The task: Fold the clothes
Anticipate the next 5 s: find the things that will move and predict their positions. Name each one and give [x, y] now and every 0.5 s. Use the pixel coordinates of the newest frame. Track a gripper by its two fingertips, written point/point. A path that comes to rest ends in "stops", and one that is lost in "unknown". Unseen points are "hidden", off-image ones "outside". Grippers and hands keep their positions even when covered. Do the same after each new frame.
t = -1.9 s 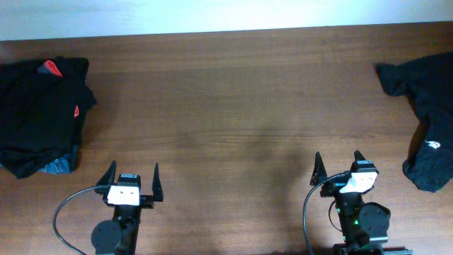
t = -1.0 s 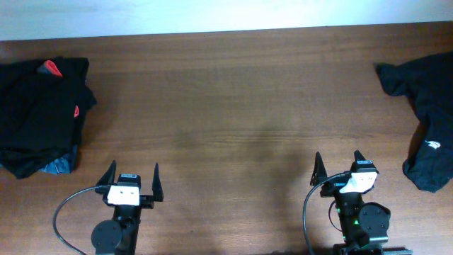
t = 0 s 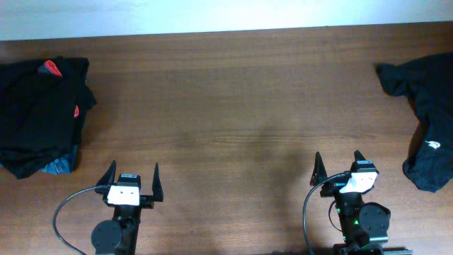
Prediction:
black T-shirt with white logo: [435, 110] [435, 110] [435, 110] [435, 110] [435, 110] [434, 109] [431, 106] [369, 105] [353, 106] stops
robot's left gripper: [117, 164]/[156, 166] [117, 164]/[156, 166] [118, 165]/[155, 165] [107, 153]/[148, 151] [120, 130]/[157, 130] [123, 131]/[159, 131] [123, 131]/[159, 131] [121, 130]/[158, 129] [121, 129]/[158, 129] [148, 122]/[180, 125] [151, 124]/[182, 126]
robot's right gripper: [319, 153]/[355, 152] [319, 153]/[355, 152] [324, 152]/[362, 153] [329, 145]/[369, 147] [388, 127]/[426, 143] [404, 164]/[432, 186] [393, 157]/[394, 157] [285, 88]/[292, 87] [310, 86]/[323, 85] [384, 100]/[403, 108] [317, 122]/[333, 117]

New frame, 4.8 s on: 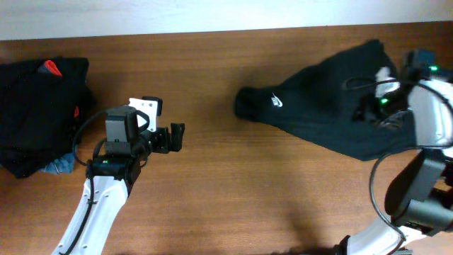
black T-shirt with white logo: [353, 106] [353, 106] [353, 106] [337, 117] [315, 133] [315, 133] [315, 133] [315, 133] [315, 133] [314, 132] [262, 123]
robot's left gripper: [151, 124]/[182, 126] [151, 123]/[182, 126] [151, 122]/[182, 125] [151, 122]/[182, 125] [151, 121]/[182, 123] [182, 127]/[209, 135] [238, 134]/[260, 149] [239, 124]/[253, 131] [252, 127]/[265, 135] [254, 119]/[254, 119] [183, 87]/[183, 87]
robot's right gripper: [350, 119]/[368, 123] [290, 138]/[304, 127] [289, 136]/[303, 125] [300, 140]/[300, 140] [291, 101]/[305, 92] [317, 107]/[339, 102] [331, 108]/[355, 107] [331, 108]/[355, 107] [331, 108]/[354, 107] [331, 108]/[354, 107] [329, 112]/[353, 111]

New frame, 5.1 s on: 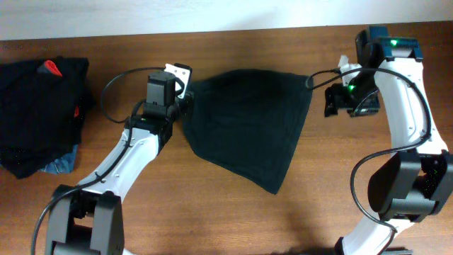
black T-shirt with white logo: [250, 121] [250, 121] [250, 121] [250, 121] [248, 110] [246, 102] [243, 98] [255, 90] [268, 79] [268, 74] [265, 71]
robot's left gripper: [183, 91]/[183, 91] [182, 96]/[182, 96] [182, 96]/[182, 96] [182, 96]/[182, 96] [180, 100]/[181, 100] [159, 111]/[179, 116] [184, 111]/[208, 119] [242, 122]/[263, 140] [265, 114]/[283, 134] [271, 99]/[290, 119] [269, 99]/[291, 117]
robot's right gripper: [326, 116]/[349, 116] [277, 175]/[296, 170] [261, 193]/[281, 178] [273, 185]/[278, 181] [279, 145]/[280, 145] [323, 111]/[323, 111] [328, 62]/[328, 62] [329, 20]/[329, 20] [317, 3]/[317, 3] outside outside

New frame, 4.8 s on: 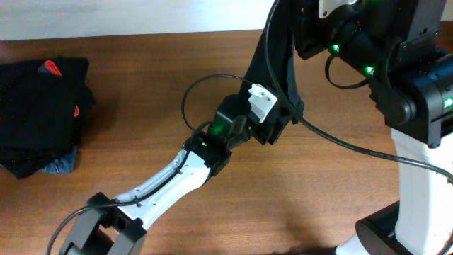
black T-shirt with white logo: [268, 72] [260, 69] [253, 65] [239, 66] [232, 64] [238, 64] [236, 67] [228, 68] [224, 71] [251, 84] [251, 91]
robot's left gripper: [269, 99]/[291, 117] [269, 97]/[291, 113] [272, 98]/[296, 109] [262, 102]/[286, 110] [249, 92]/[249, 92] [242, 97]/[272, 104] [241, 99]/[272, 106] [238, 98]/[270, 105] [252, 103]/[252, 103] [230, 112]/[230, 112] [145, 76]/[145, 76]
robot's right gripper: outside outside outside outside outside outside outside outside outside outside [353, 44]/[354, 44]

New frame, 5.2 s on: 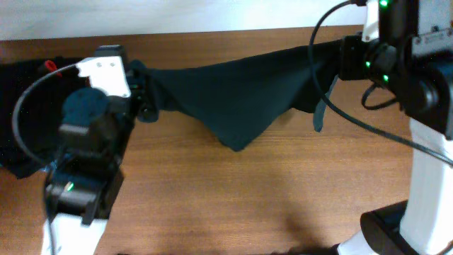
black T-shirt with white logo: [239, 91] [238, 111] [224, 69] [231, 68] [243, 99] [245, 115] [246, 123] [246, 123] [246, 123] [241, 124] [231, 126]
robot's left gripper: [135, 69]/[135, 69] [115, 82]/[115, 82] [149, 30]/[149, 30] [164, 89]/[164, 89] [170, 142]/[170, 142] [174, 170]/[178, 170] [171, 105]/[191, 109] [167, 113]/[185, 115] [169, 121]/[187, 122] [175, 130]/[175, 130] [131, 146]/[135, 145]
robot's right gripper: [354, 47]/[354, 47] [371, 58]/[372, 58] [325, 15]/[325, 15] [342, 64]/[343, 64] [331, 124]/[331, 124] [325, 161]/[333, 161] [324, 115]/[334, 114] [329, 93]/[338, 93] stops

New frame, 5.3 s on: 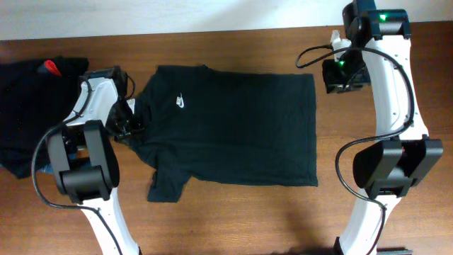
robot's left gripper: [131, 145]/[142, 141] [133, 121]/[149, 117] [141, 147]/[159, 144] [137, 155]/[159, 153] [149, 176]/[172, 173] [151, 176]/[173, 173] [159, 179]/[167, 178] [164, 186]/[164, 186] stops
robot's right gripper: [329, 91]/[335, 91] [320, 103]/[326, 103] [318, 118]/[354, 118] [317, 141]/[354, 143] [301, 182]/[328, 187] [298, 188]/[325, 193] [298, 188]/[324, 193] [298, 188]/[324, 192] [297, 179]/[318, 183] [295, 186]/[312, 190] [300, 191]/[307, 193]

